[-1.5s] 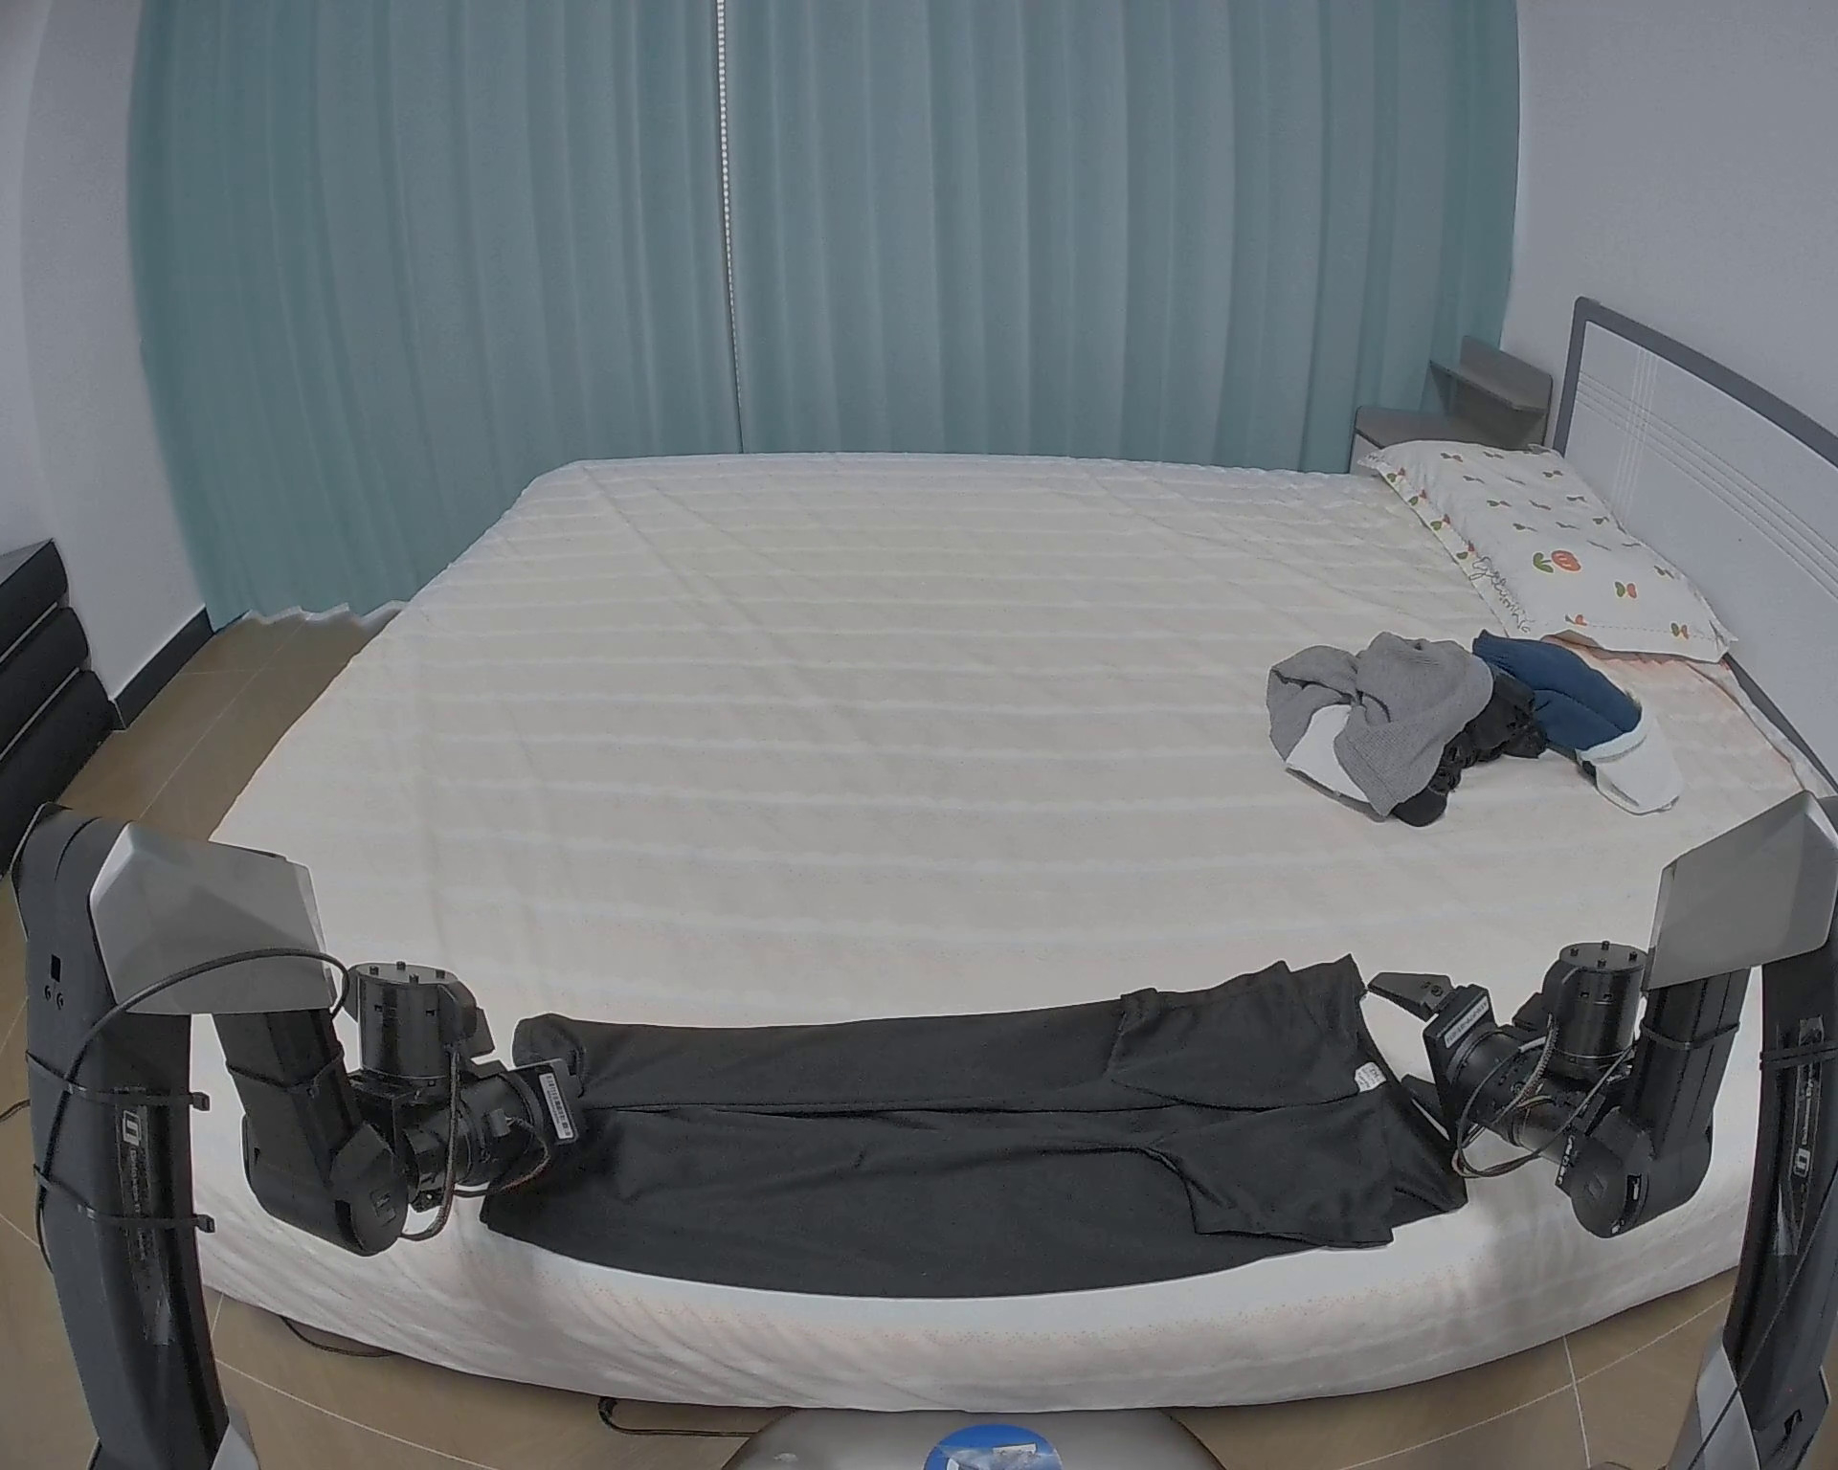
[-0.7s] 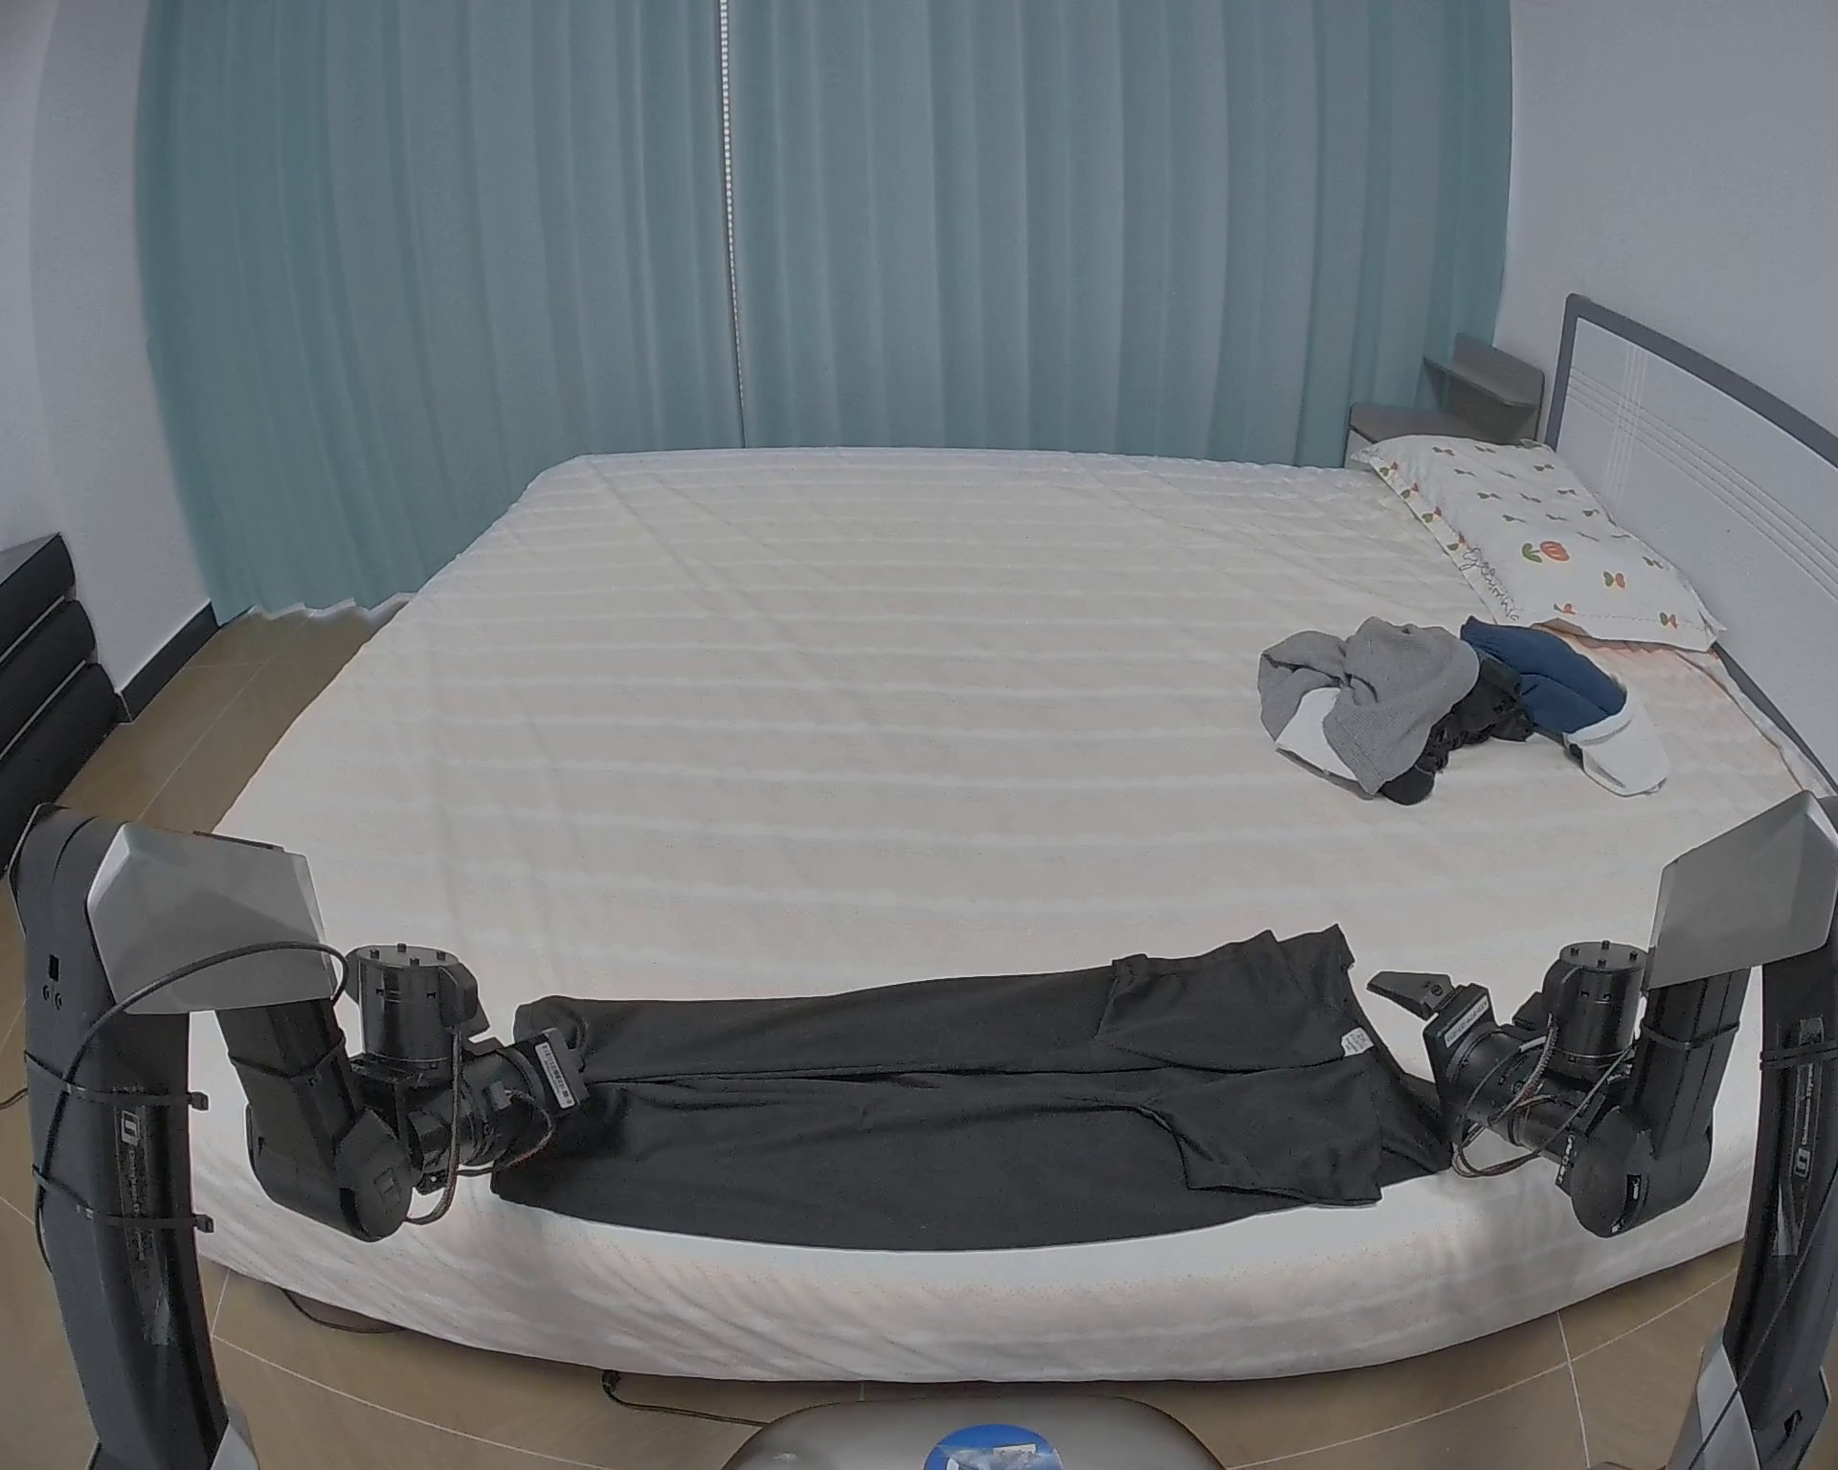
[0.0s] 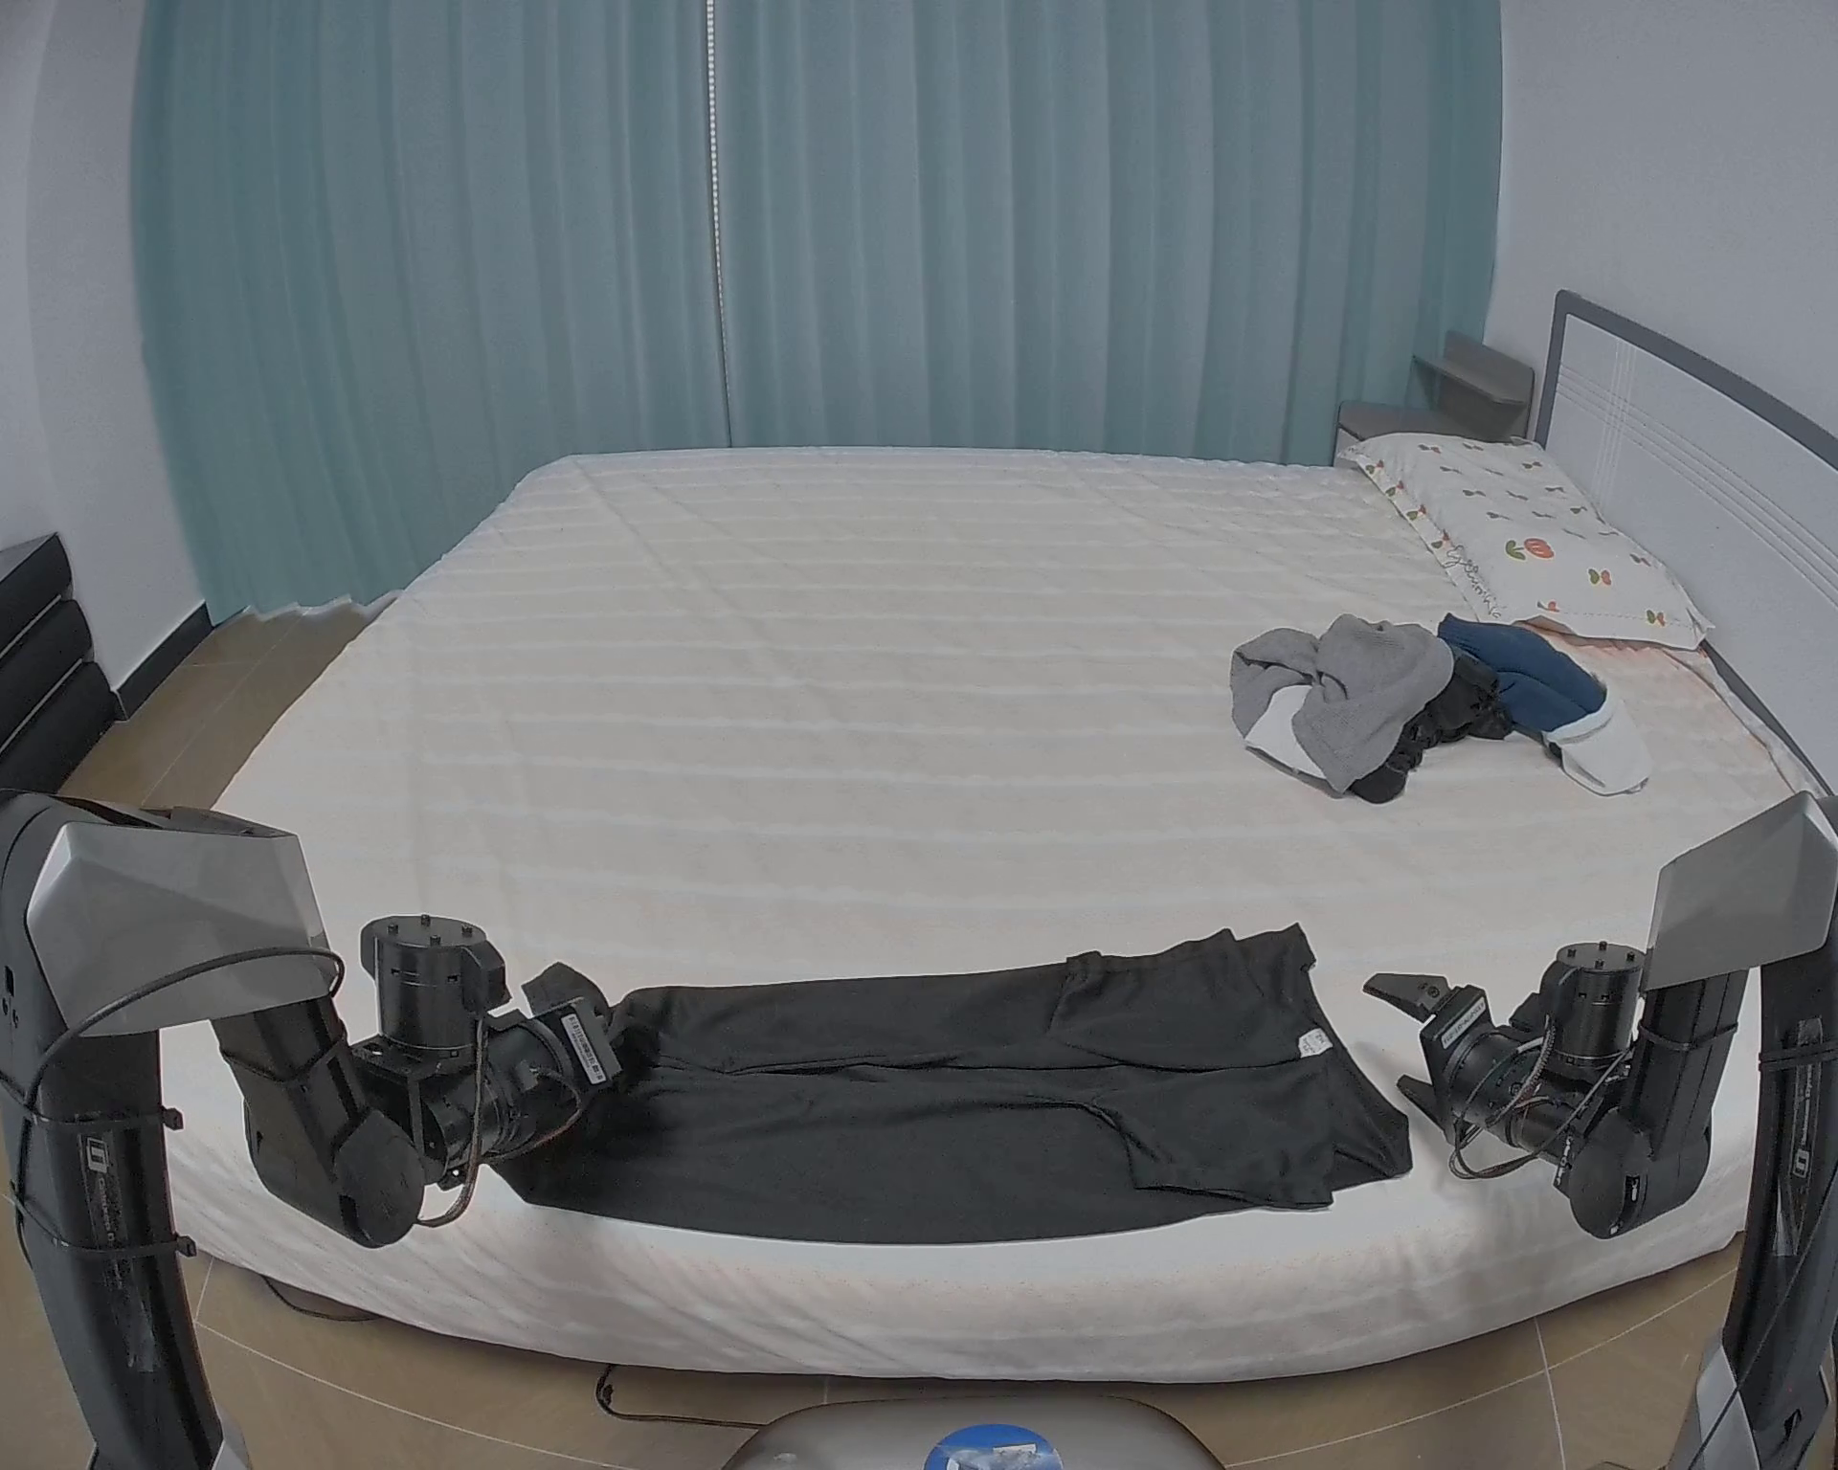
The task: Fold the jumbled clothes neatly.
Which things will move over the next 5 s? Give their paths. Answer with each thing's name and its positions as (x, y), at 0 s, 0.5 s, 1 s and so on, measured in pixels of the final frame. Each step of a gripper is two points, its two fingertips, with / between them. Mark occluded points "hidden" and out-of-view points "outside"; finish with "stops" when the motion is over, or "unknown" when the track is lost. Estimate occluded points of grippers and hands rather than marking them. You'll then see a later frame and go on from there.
black T-shirt: (962, 1097) (892, 1098) (821, 1100) (743, 1102) (707, 1109) (712, 1114) (712, 1114) (746, 1114) (848, 1114) (983, 1114) (1083, 1120)
robot's left gripper: (590, 1030)/(599, 1026) (619, 1032)/(629, 1029) (697, 1001)/(708, 997) (788, 968)/(799, 964) (824, 982)/(845, 974) (737, 1035)/(868, 981) (644, 1090)/(750, 999) (585, 1105)/(669, 1005) (574, 1098)/(649, 996) stops
robot's right gripper: (1379, 973)/(1408, 1068) (1379, 973)/(1408, 1068) (1379, 973)/(1408, 1068) (1378, 975)/(1408, 1069) (1378, 975)/(1408, 1069) (1378, 975)/(1408, 1069) (1374, 985)/(1408, 1076) (1369, 994)/(1405, 1083) (1318, 1021)/(1365, 1106) (1249, 1082)/(1339, 1132) (1196, 1096)/(1309, 1115)

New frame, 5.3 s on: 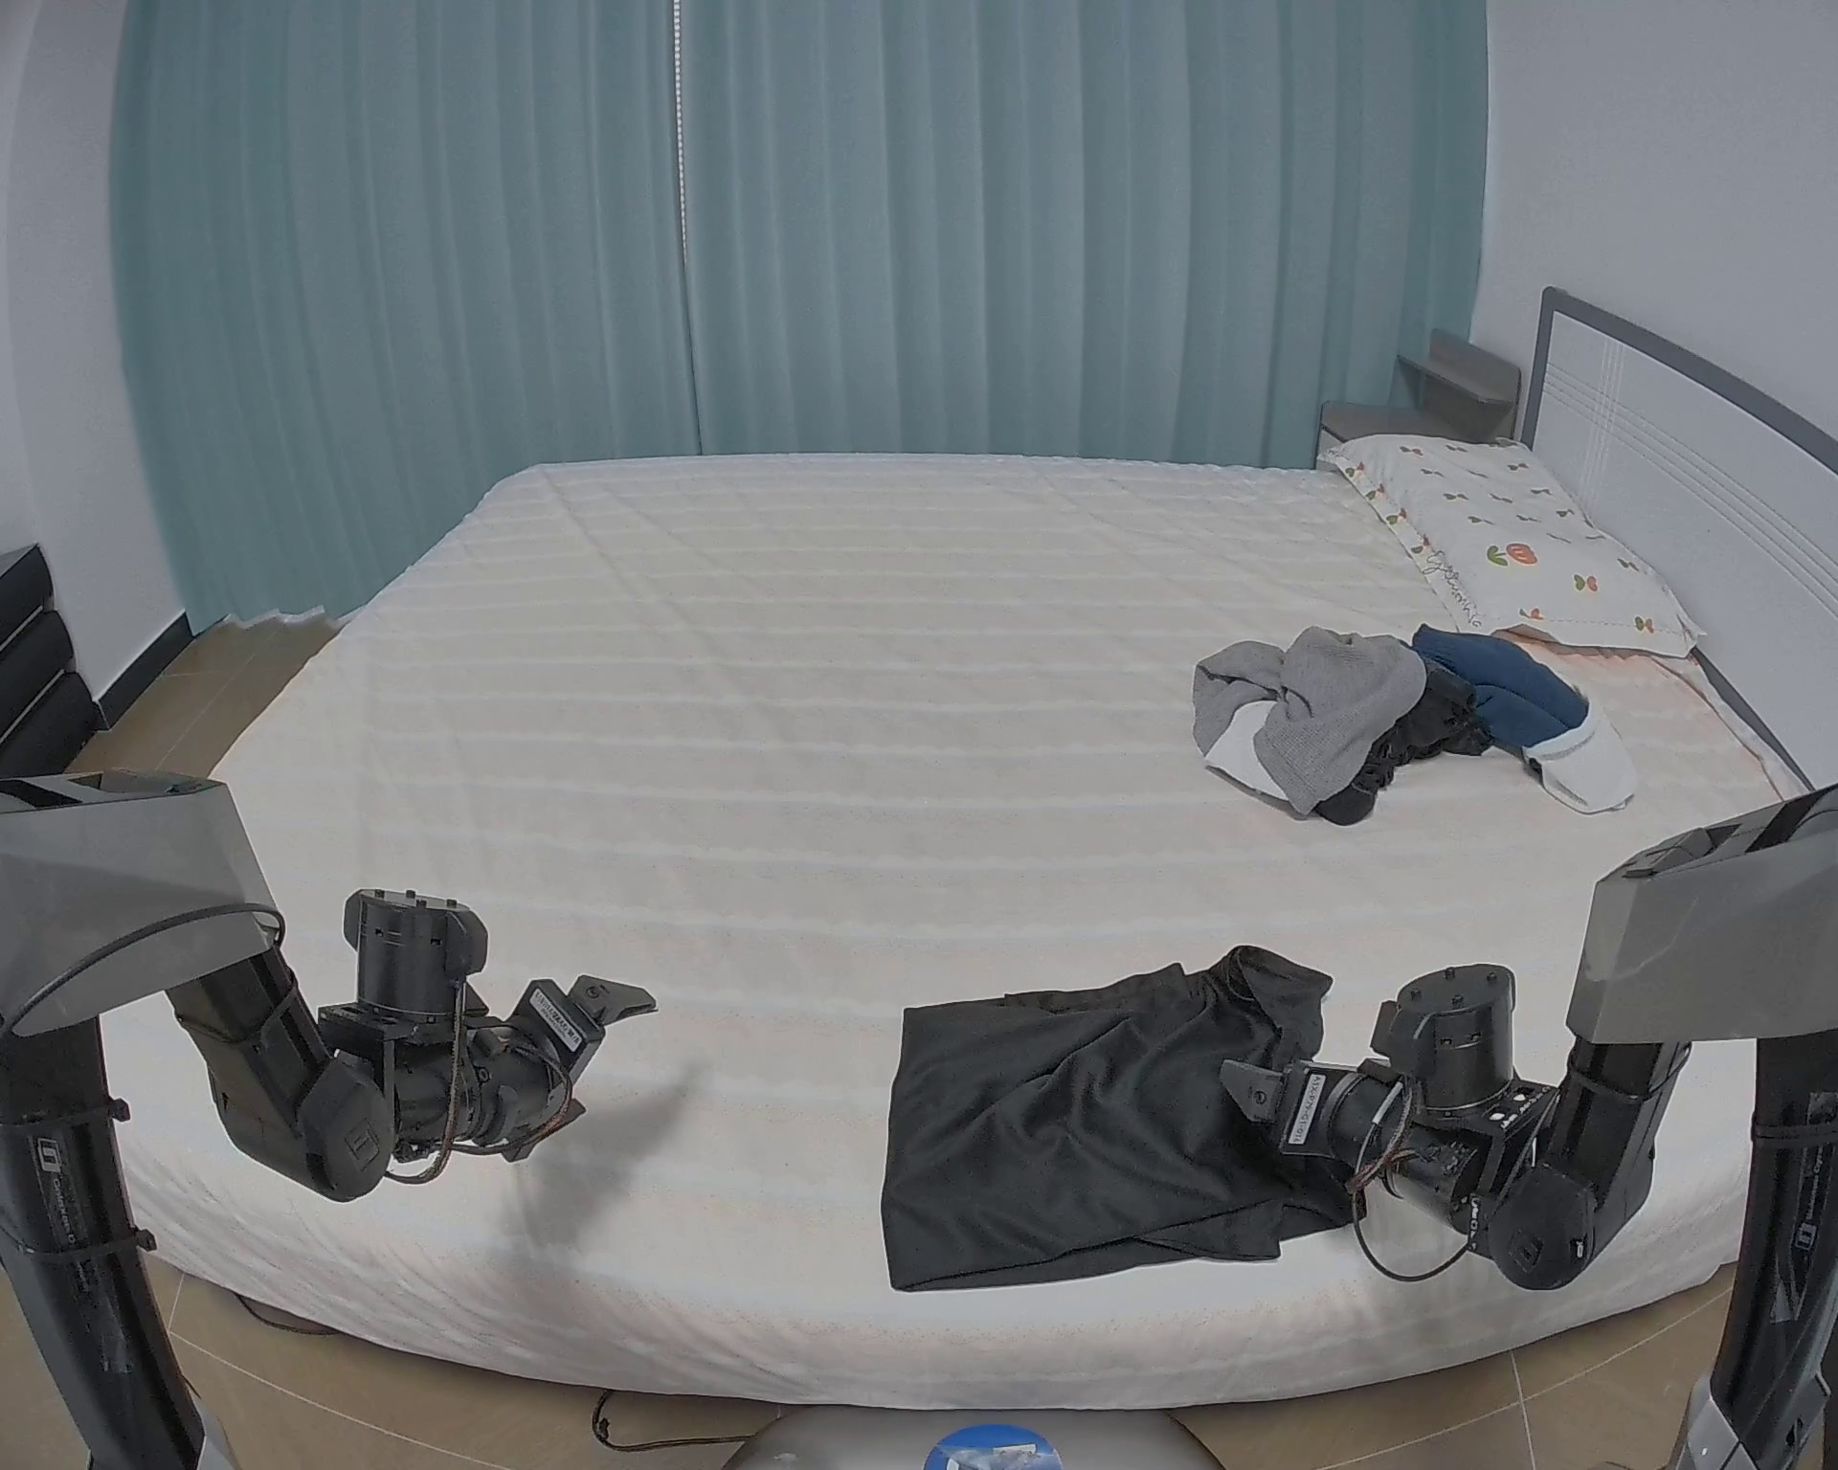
black T-shirt: (1114, 1128) (1114, 1128) (1120, 1128) (1131, 1128) (1140, 1134) (1146, 1171) (1146, 1171) (1150, 1171) (1153, 1171) (1154, 1166) (1152, 1154)
robot's right gripper: (1236, 1052)/(1352, 1067) (1251, 1086)/(1334, 1094) (1338, 1108)/(1346, 1109) (1362, 1124)/(1394, 1123) (1310, 993)/(1402, 1020) (1242, 958)/(1331, 996) (1278, 982)/(1296, 991) (1329, 969)/(1333, 972) (1356, 979)/(1361, 982) (1327, 955)/(1395, 994) (1346, 1070)/(1422, 1107)

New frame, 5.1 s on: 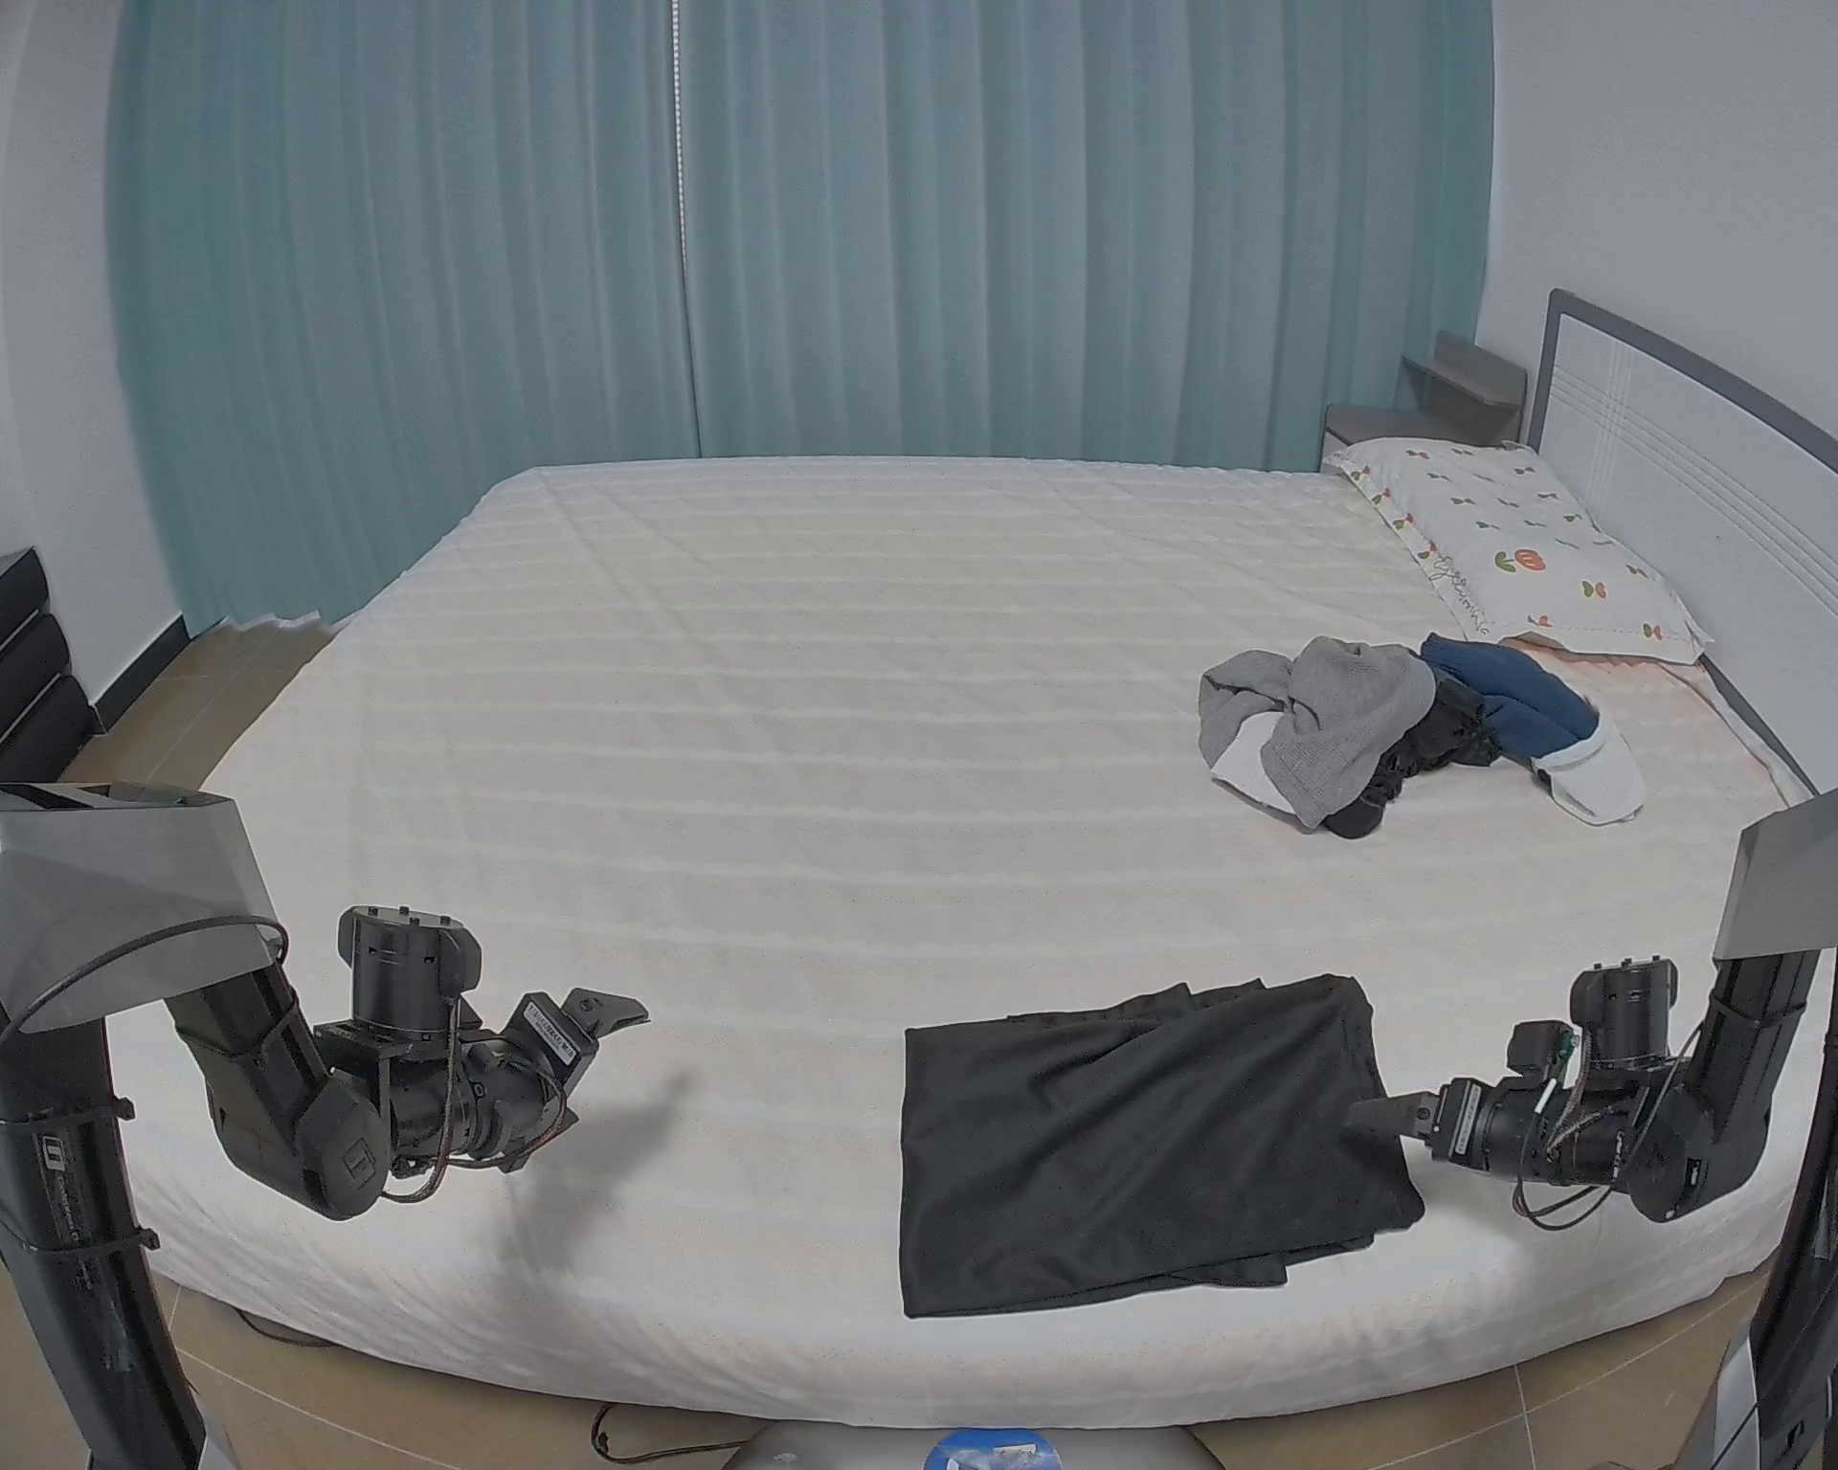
black T-shirt: (1152, 1151) (1140, 1105) (1140, 1105) (1146, 1106) stops
robot's right gripper: (1358, 1099)/(1433, 1126) (1360, 1117)/(1432, 1141) (1388, 1142)/(1393, 1143) (1410, 1148)/(1414, 1150) (1423, 1161)/(1427, 1162) (1407, 1171)/(1441, 1177) (1395, 1025)/(1461, 1066) (1300, 894)/(1368, 942) (1296, 913)/(1340, 943) (1339, 929)/(1343, 932) (1363, 928)/(1367, 931)

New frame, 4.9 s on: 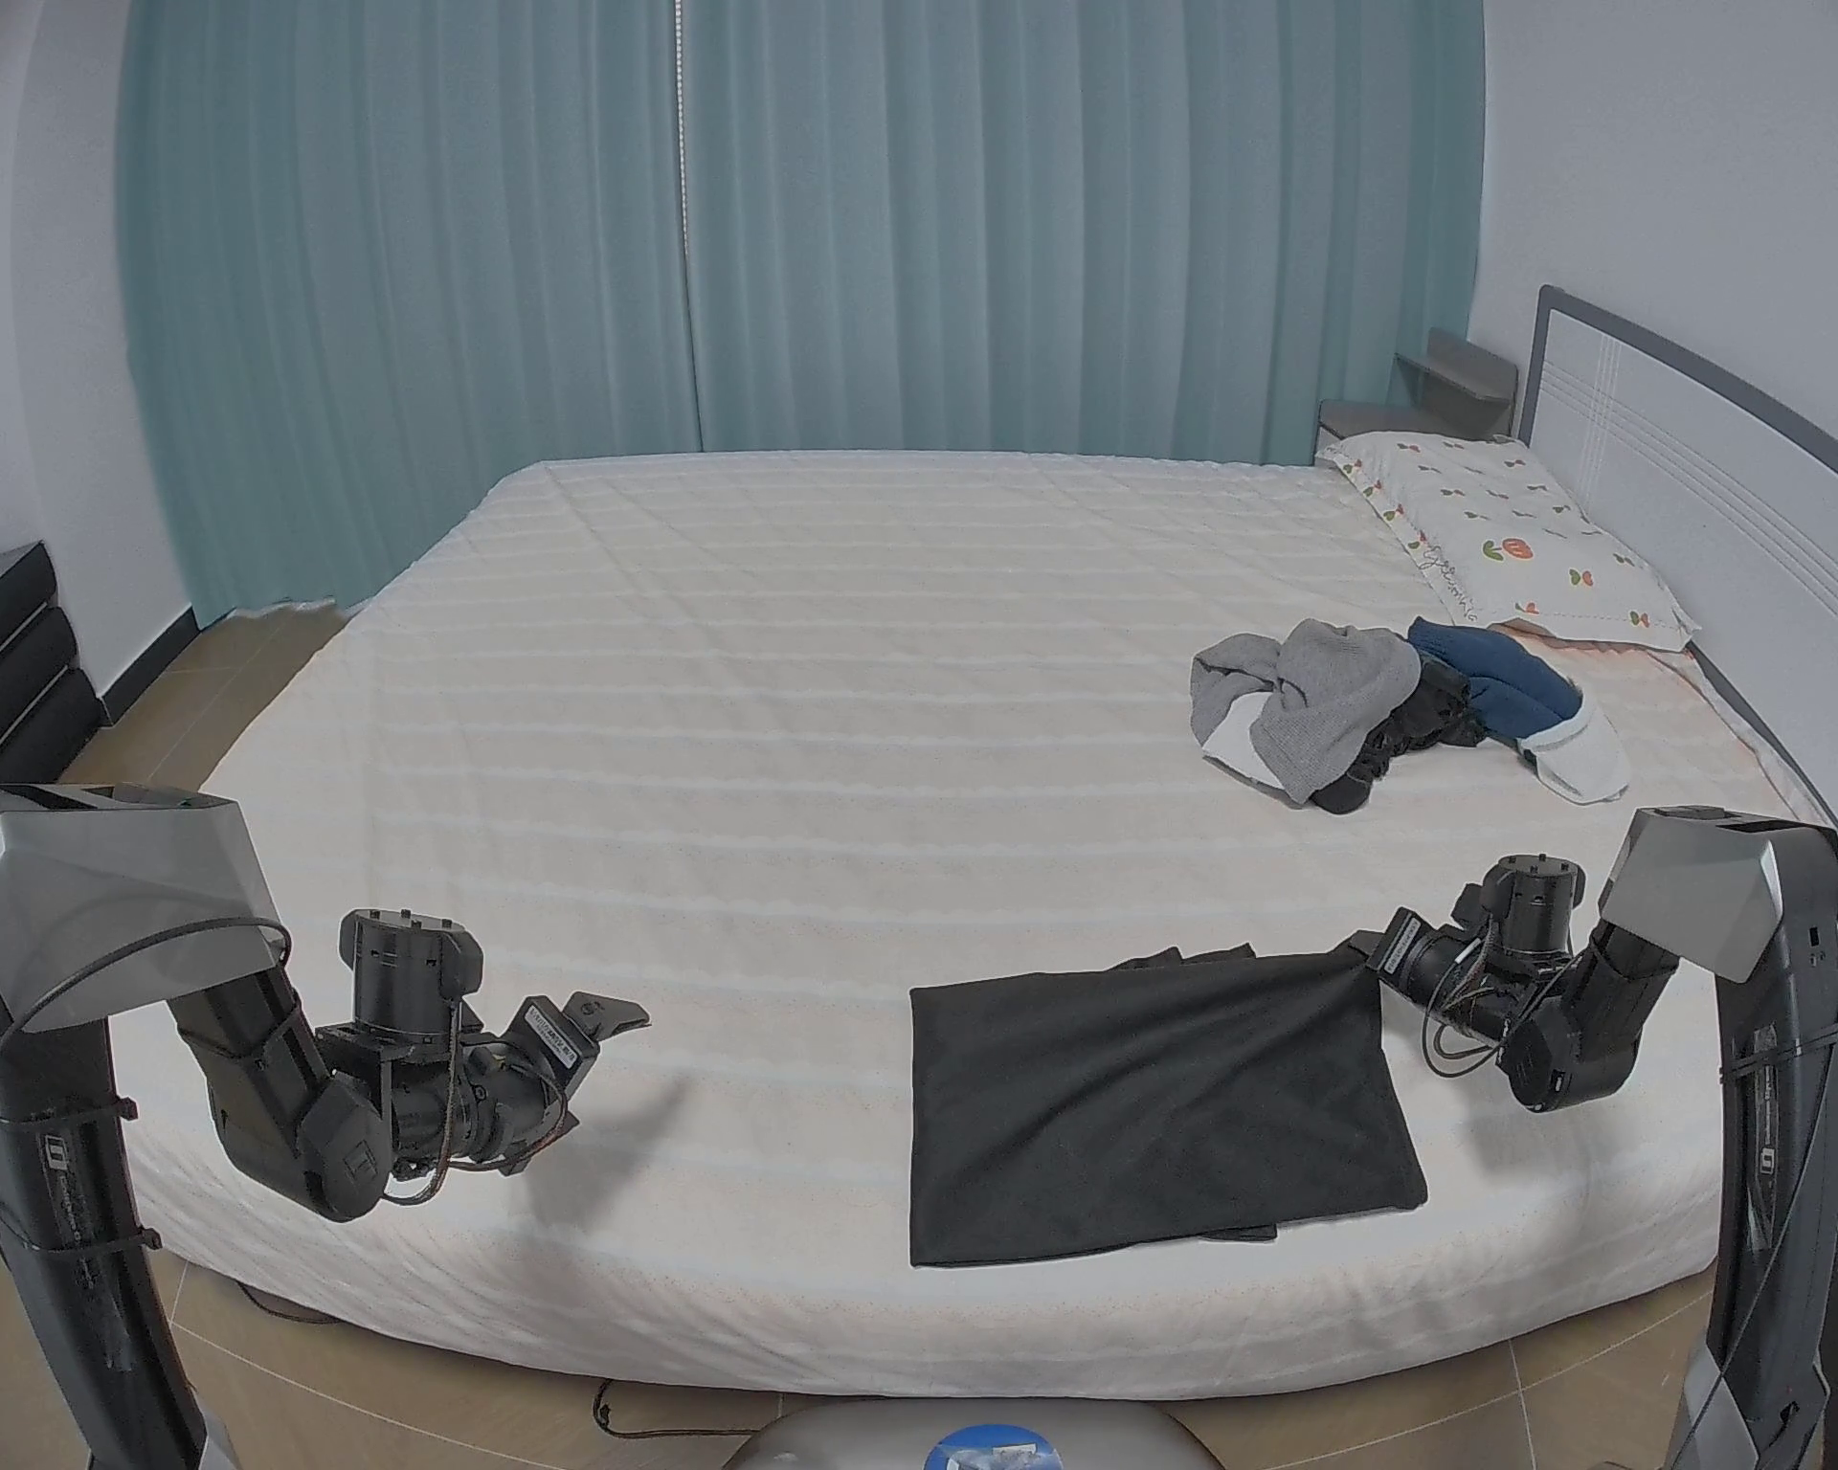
black T-shirt: (1157, 1108) (1157, 1108) (1157, 1108) (1153, 1078) stops
robot's right gripper: (1363, 926)/(1367, 929) (1355, 932)/(1363, 938) (1350, 910)/(1418, 964) (1386, 1063)/(1455, 1101) (1375, 1079)/(1441, 1113) (1405, 1118)/(1409, 1119) (1420, 1123)/(1424, 1124) (1387, 1114)/(1456, 1143) (1379, 1106)/(1443, 1137) (1413, 1125)/(1417, 1127) (1426, 1132)/(1430, 1133)

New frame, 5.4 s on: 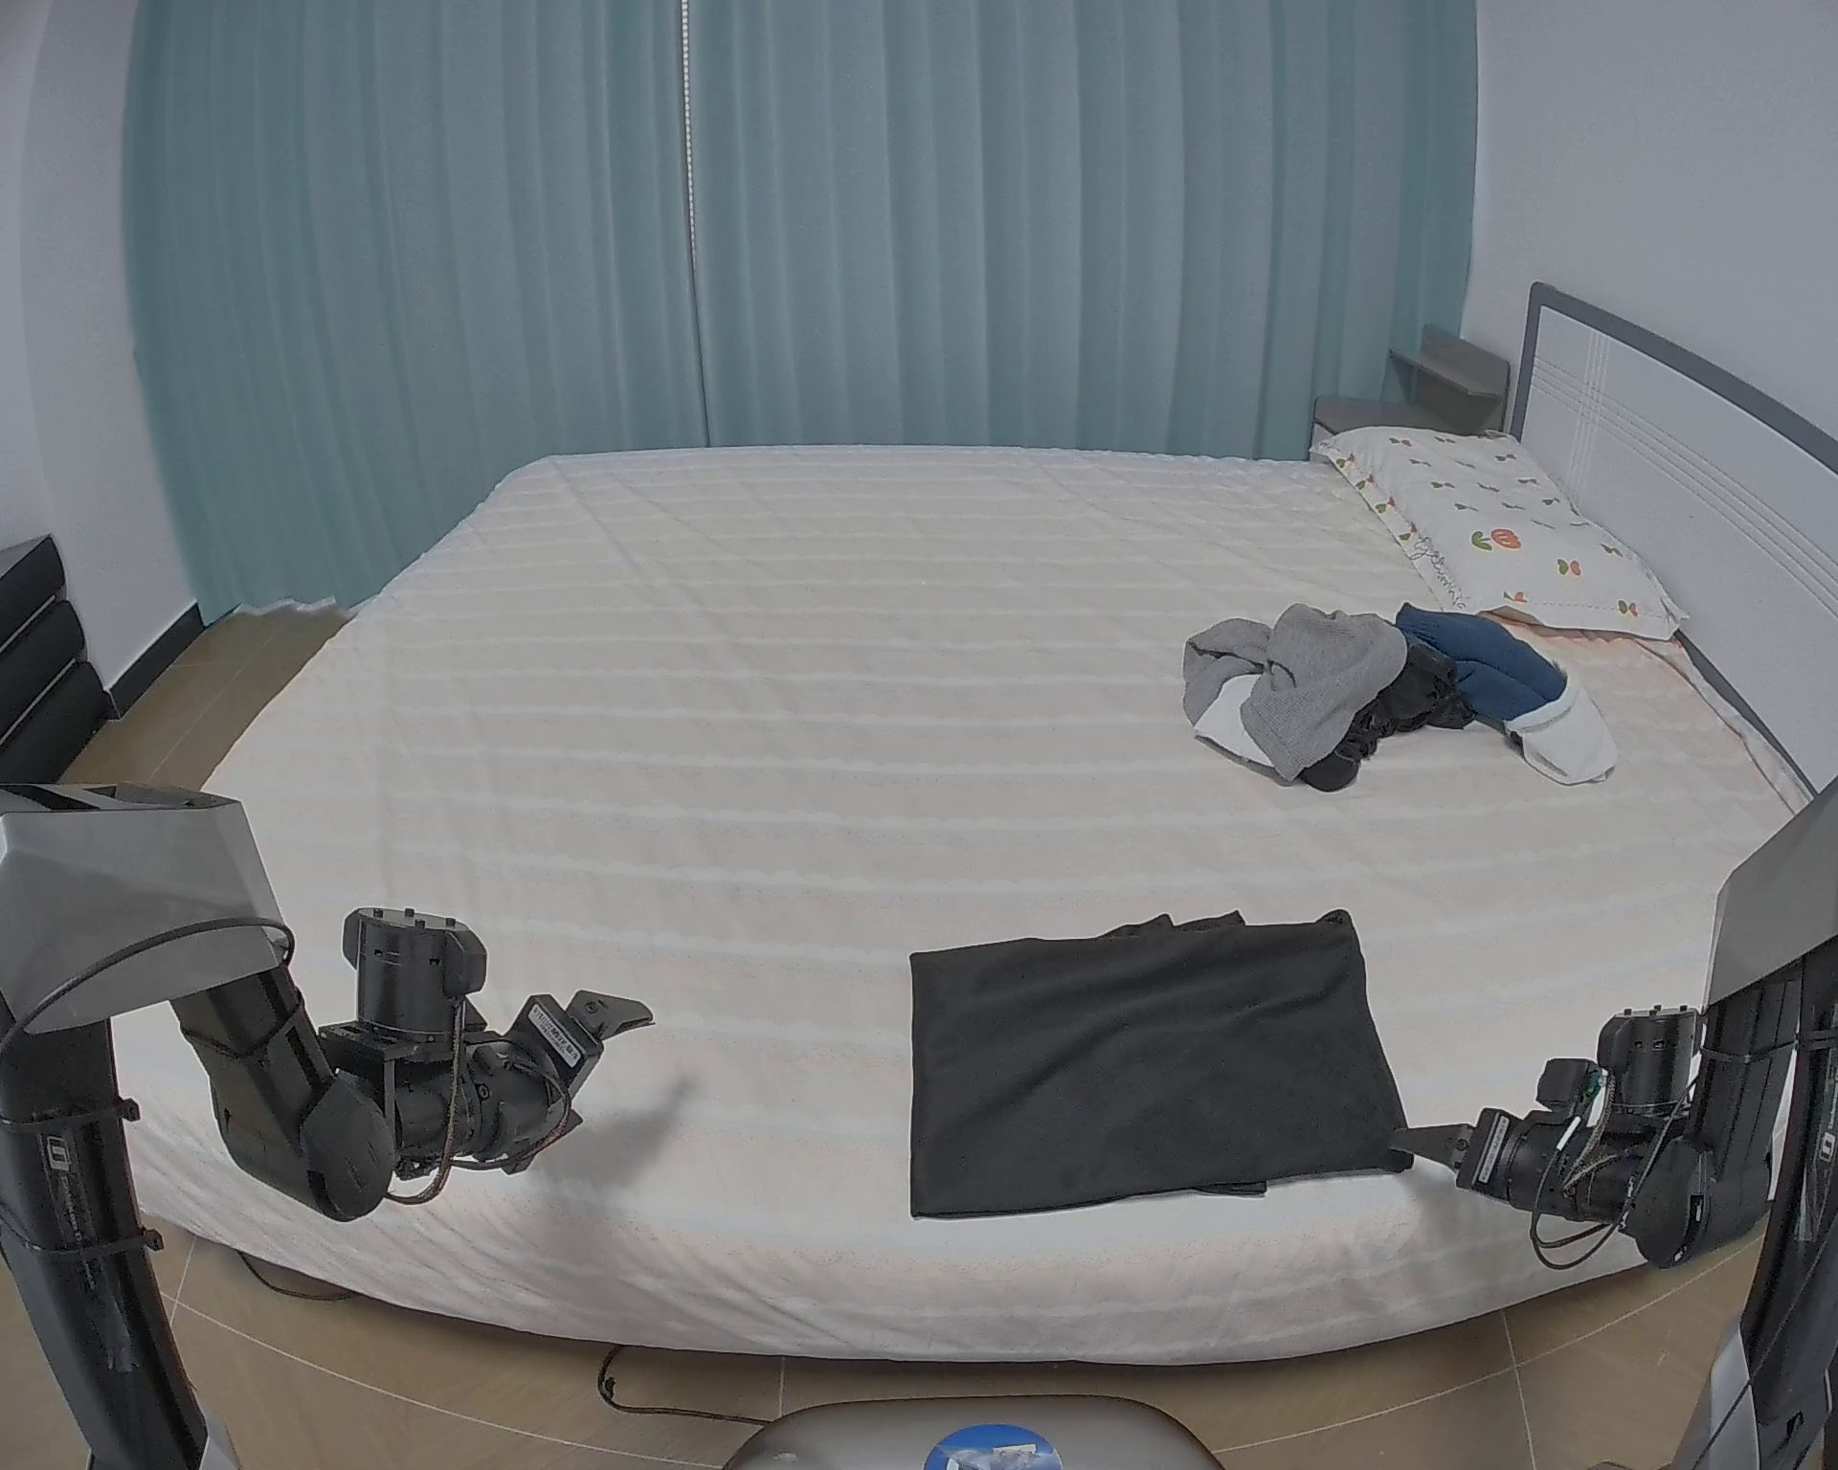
black T-shirt: (1149, 1065) (1149, 1065) (1088, 1074) (965, 1080) (951, 1088) (942, 1094) (939, 1094) (929, 1093) (921, 1093) stops
robot's left gripper: (578, 1115)/(646, 1017) (577, 1115)/(646, 1017) (577, 1113)/(645, 1015) (582, 1083)/(649, 983) (653, 1054)/(744, 992) (685, 1081)/(787, 1037) (708, 1091)/(792, 1055) (720, 1070)/(729, 1065) (709, 1061)/(717, 1057) (698, 1068)/(706, 1064) (691, 1073)/(700, 1068)
robot's right gripper: (1402, 1125)/(1457, 1148) (1415, 1028)/(1462, 1093) (1420, 956)/(1449, 1037) (1415, 952)/(1441, 1035) (1406, 962)/(1434, 1044) (1405, 967)/(1433, 1049) (1405, 967)/(1433, 1049) (1405, 971)/(1434, 1053) (1406, 971)/(1434, 1053) (1397, 978)/(1427, 1061) (1321, 980)/(1358, 1067)

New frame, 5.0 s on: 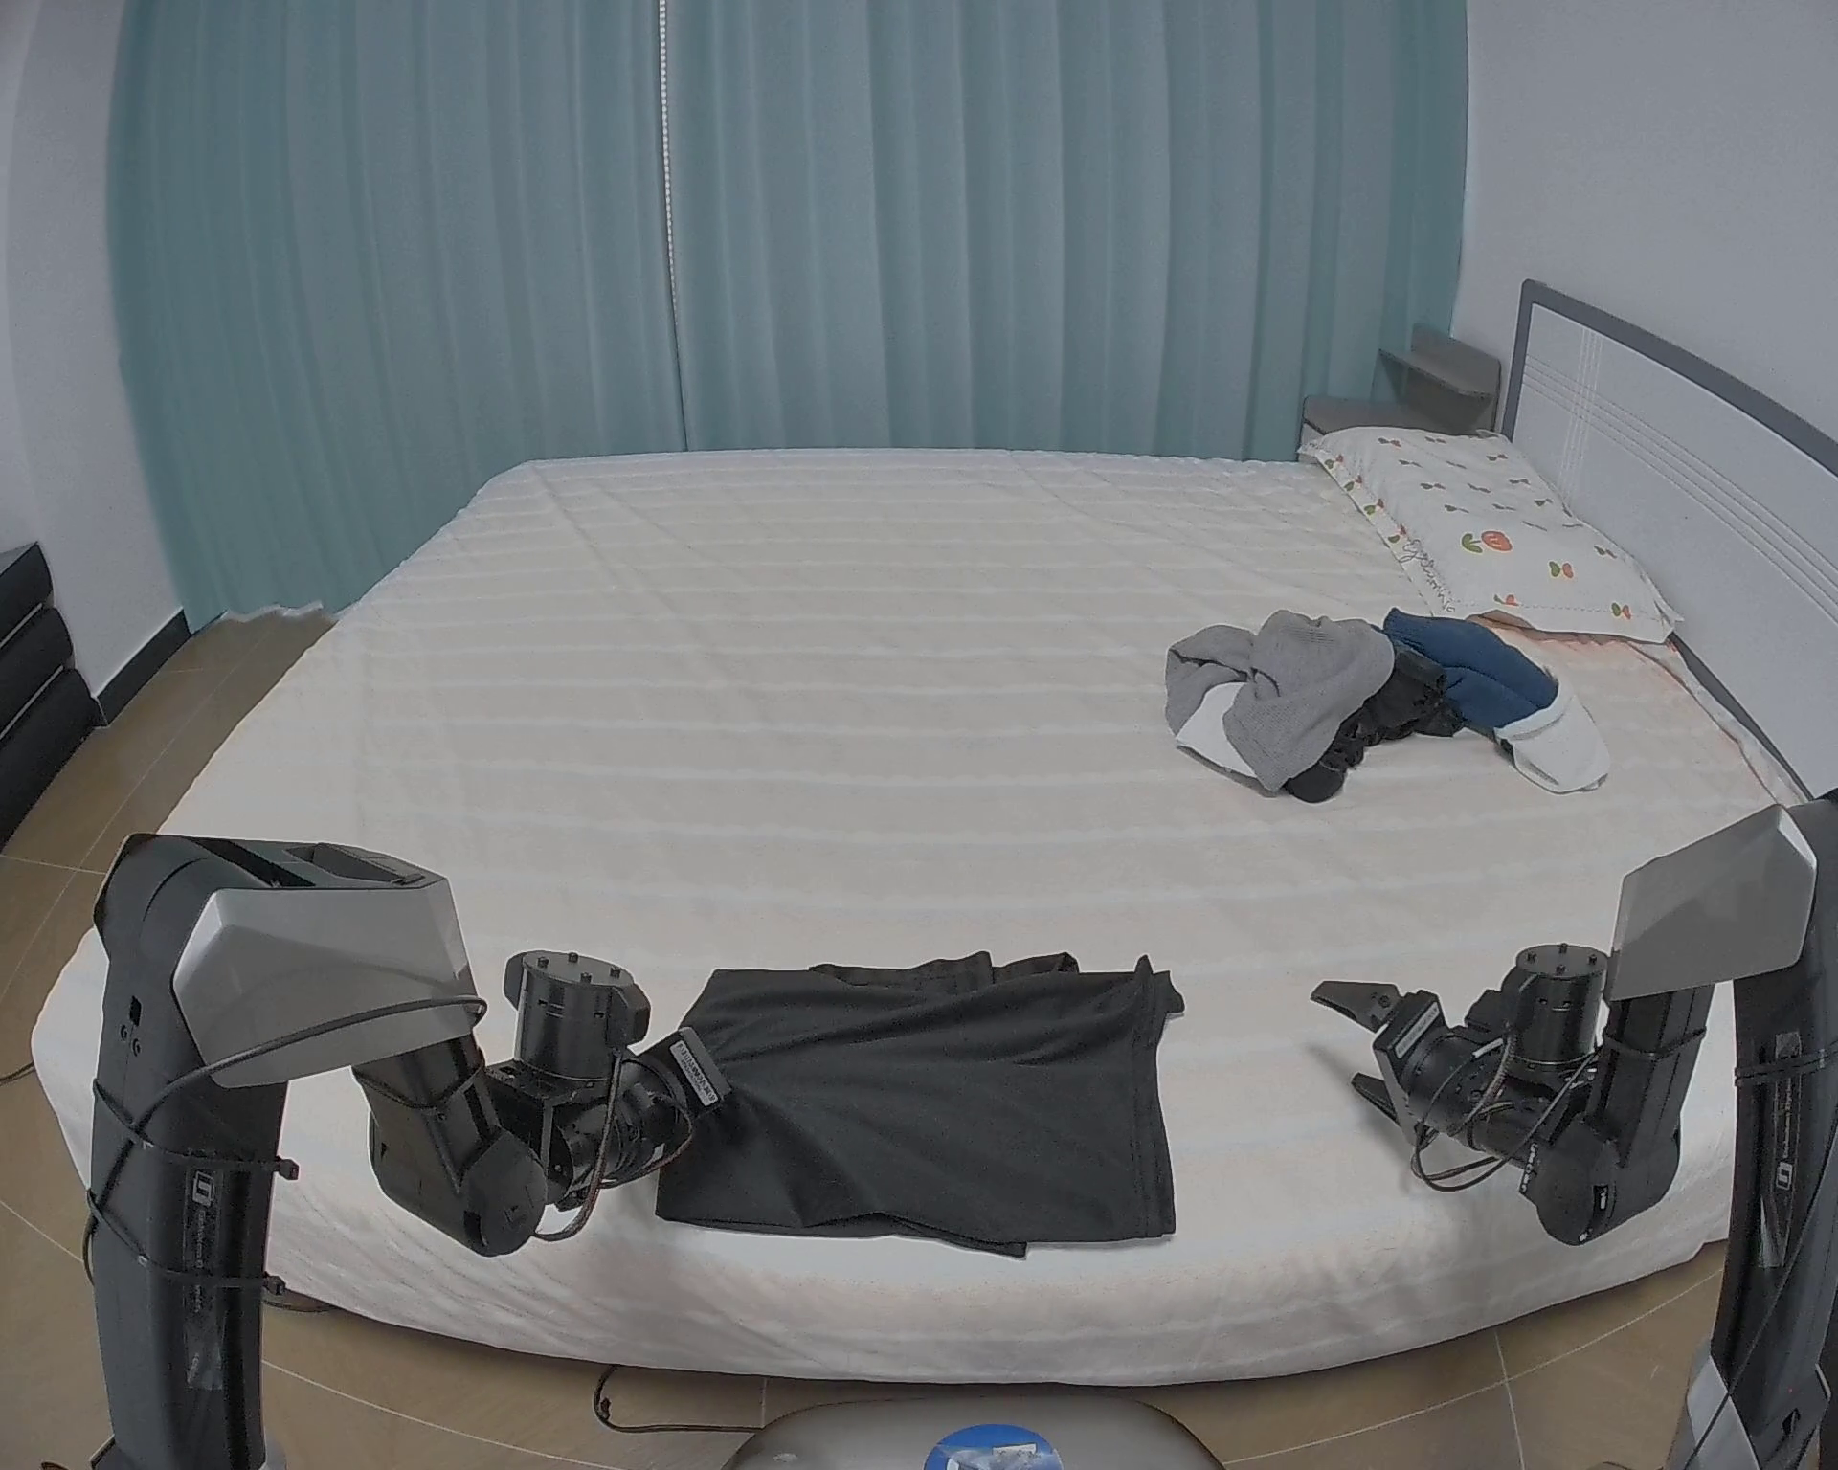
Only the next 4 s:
robot's left gripper: (691, 1073)/(700, 1068) (684, 1085)/(693, 1080) (684, 1102)/(709, 1088) (644, 1117)/(743, 1059) (595, 1035)/(693, 971) (436, 903)/(550, 839) (238, 851)/(362, 792) (42, 967)/(157, 948) outside/(58, 1138)
robot's right gripper: (1321, 980)/(1358, 1067) (1261, 984)/(1307, 1068) (1254, 997)/(1303, 1078) (1254, 1000)/(1304, 1081) (1245, 1004)/(1326, 1056) (1354, 892)/(1459, 924) (1589, 882)/(1694, 876) (1727, 1053)/(1826, 1006) (1744, 1252)/outside

